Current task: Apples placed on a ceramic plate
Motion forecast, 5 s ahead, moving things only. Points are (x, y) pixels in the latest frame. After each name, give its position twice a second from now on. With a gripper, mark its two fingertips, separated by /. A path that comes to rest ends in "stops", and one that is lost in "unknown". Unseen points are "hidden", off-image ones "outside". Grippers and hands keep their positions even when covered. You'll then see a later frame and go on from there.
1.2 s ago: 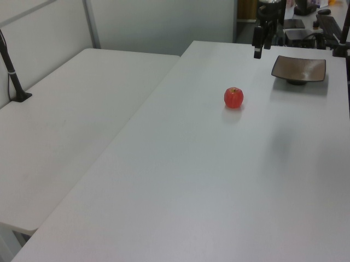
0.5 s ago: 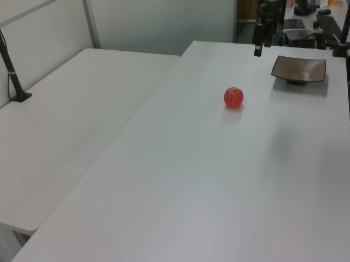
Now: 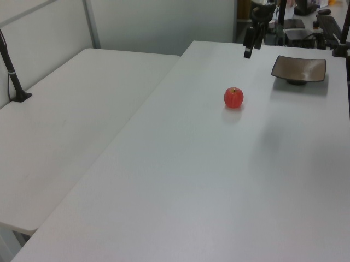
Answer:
red apple: (234, 98) (234, 98) (234, 98) (234, 98) (234, 97) (233, 97) (235, 77) (256, 59) (278, 51) (295, 53) (301, 60)
gripper: (257, 49)/(247, 58) (243, 63)/(237, 74) (240, 73)/(238, 87) (234, 81)/(233, 95) (234, 86)/(235, 100) (233, 90)/(234, 101) (235, 72)/(234, 82) (256, 52)/(255, 63) (279, 43)/(279, 53) (296, 48)/(297, 57) (303, 54)/(304, 62)

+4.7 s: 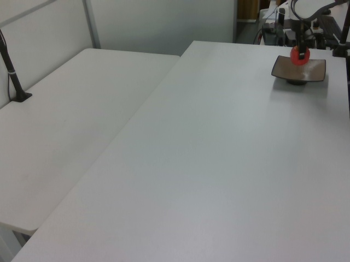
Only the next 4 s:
red apple: (300, 56) (302, 62) (303, 69) stops
gripper: (300, 50)/(301, 58) (302, 57)/(304, 65) (300, 57)/(303, 69) (300, 52)/(299, 64) (290, 38)/(283, 47) (275, 40)/(265, 47) (263, 50)/(255, 59) (261, 56)/(254, 65) (262, 56)/(256, 66)

